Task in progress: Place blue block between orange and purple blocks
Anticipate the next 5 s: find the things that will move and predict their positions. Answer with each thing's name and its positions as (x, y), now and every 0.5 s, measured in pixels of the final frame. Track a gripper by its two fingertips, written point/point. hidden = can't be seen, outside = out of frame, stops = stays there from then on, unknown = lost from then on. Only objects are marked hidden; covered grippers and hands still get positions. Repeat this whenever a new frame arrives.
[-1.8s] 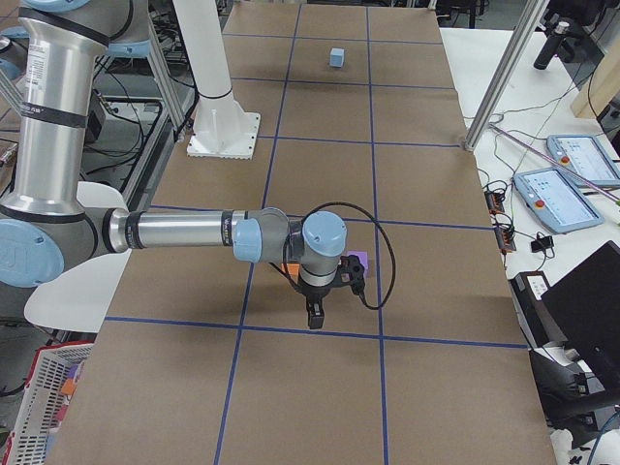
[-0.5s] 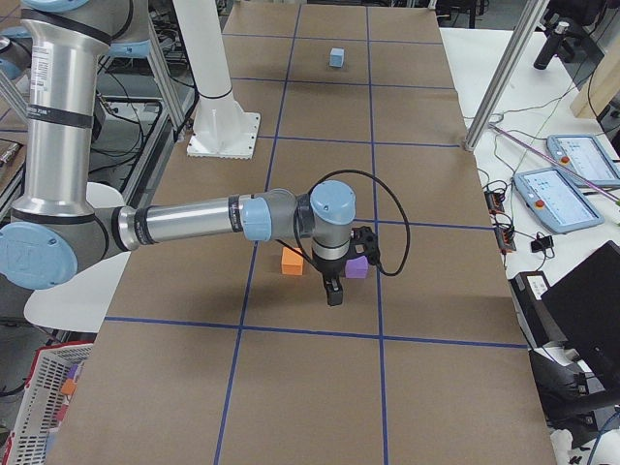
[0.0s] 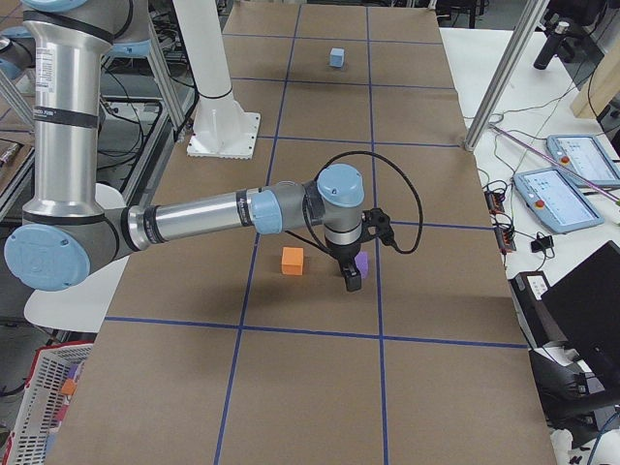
light blue block: (337, 57) (337, 57) (337, 57) (337, 57) (337, 57) (337, 59) (339, 65) (345, 84) (350, 103) (347, 128) (346, 130)
robot's left gripper: outside outside/(349, 6) (347, 29)/(343, 35) (341, 44)/(338, 53) (339, 50)/(336, 59) (336, 55)/(333, 63) (339, 59)/(336, 65) (352, 69)/(349, 75) (349, 101)/(348, 108) (346, 123)/(345, 131) (345, 125)/(344, 136)

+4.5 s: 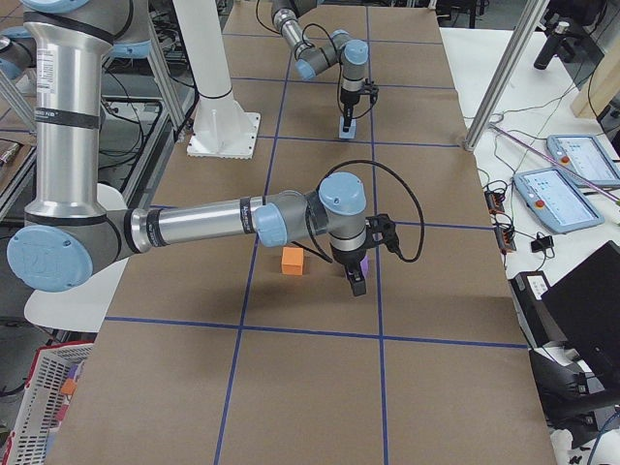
light blue block: (347, 128) (346, 130) (346, 131) (346, 133) (346, 133) (346, 133) (346, 133) (346, 133) (346, 133) (348, 136) (356, 145)
robot's left gripper: (346, 123)/(345, 132) (345, 125)/(344, 136) (353, 105)/(351, 118) (368, 64)/(362, 76) (371, 46)/(366, 58) (363, 23)/(356, 35) outside/(348, 4) stops
robot's right gripper: (347, 261)/(357, 291) (347, 261)/(357, 292) (352, 248)/(364, 277) (372, 186)/(380, 213) (365, 135)/(369, 158) (354, 114)/(355, 132) (356, 112)/(356, 127) (350, 118)/(351, 133) (344, 123)/(345, 137) (344, 126)/(345, 137) (354, 129)/(354, 138)

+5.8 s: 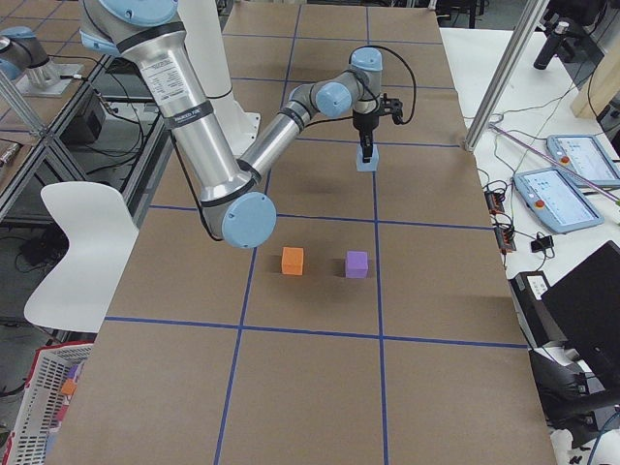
light blue block: (367, 158) (352, 214) (339, 246) (330, 256) (327, 260) (326, 262) (326, 262) hidden hidden hidden hidden
robot's right gripper: (364, 153)/(366, 165) (354, 206)/(357, 219) (336, 240)/(337, 254) (328, 247)/(329, 261) (325, 251)/(325, 266) (326, 245)/(326, 268) (332, 233)/(333, 257) (337, 261)/(343, 290) (316, 294)/(323, 327) (311, 299)/(318, 333) (314, 295)/(322, 329)

